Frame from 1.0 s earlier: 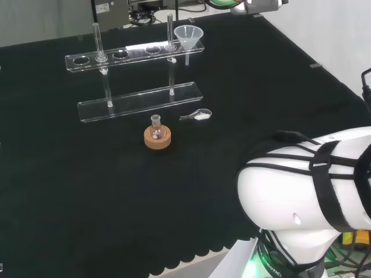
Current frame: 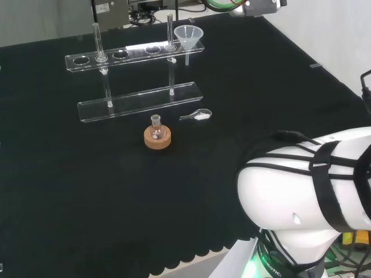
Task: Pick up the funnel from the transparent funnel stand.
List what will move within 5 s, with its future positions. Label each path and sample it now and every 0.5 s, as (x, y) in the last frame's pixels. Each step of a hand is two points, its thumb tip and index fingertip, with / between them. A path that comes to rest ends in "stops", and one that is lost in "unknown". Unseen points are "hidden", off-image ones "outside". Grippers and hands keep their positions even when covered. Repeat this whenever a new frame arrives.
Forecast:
robot hand: outside outside outside outside outside outside (188, 21)/(194, 3) (184, 28)/(191, 8) (182, 36)/(189, 14) (181, 43)/(189, 18) (182, 47)/(188, 21)

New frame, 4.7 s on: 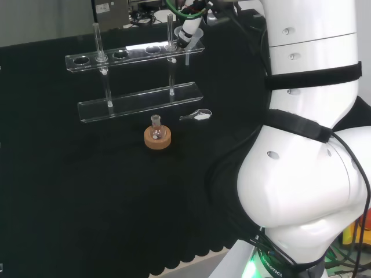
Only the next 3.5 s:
translucent plastic funnel: (188, 39) (188, 39) (188, 39) (189, 39) (189, 40) (189, 38) (188, 30) (190, 16)
robot hand: (181, 45)/(188, 20) (182, 48)/(188, 22) (183, 50)/(188, 24) (185, 50)/(189, 26) (188, 50)/(189, 27) (188, 49)/(189, 26) (189, 41)/(189, 18) (191, 27)/(190, 6)

